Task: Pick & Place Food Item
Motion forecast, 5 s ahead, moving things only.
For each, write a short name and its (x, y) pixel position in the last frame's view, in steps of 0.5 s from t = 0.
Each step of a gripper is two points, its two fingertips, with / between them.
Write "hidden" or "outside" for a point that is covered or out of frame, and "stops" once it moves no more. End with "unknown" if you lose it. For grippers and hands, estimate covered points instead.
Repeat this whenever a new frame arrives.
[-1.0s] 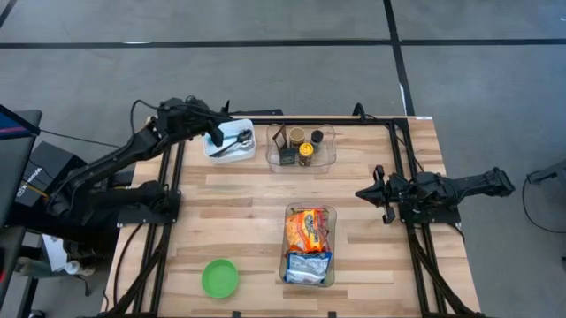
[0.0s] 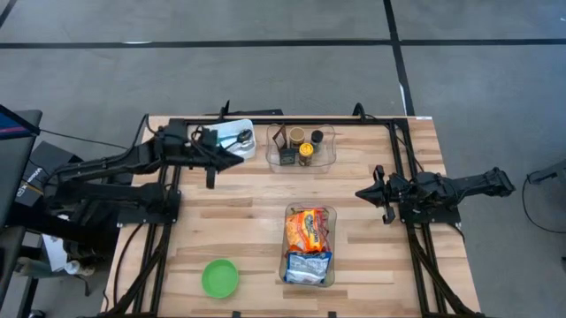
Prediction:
robot's left gripper: (244, 157)/(244, 157) (242, 150)/(242, 150) (220, 140)/(220, 140) (193, 139)/(193, 139) (172, 140)/(172, 140) (147, 143)/(147, 143) (134, 147)/(134, 147) (159, 148)/(159, 148) (200, 150)/(200, 150) (218, 162)/(218, 162) (222, 166)/(222, 166)

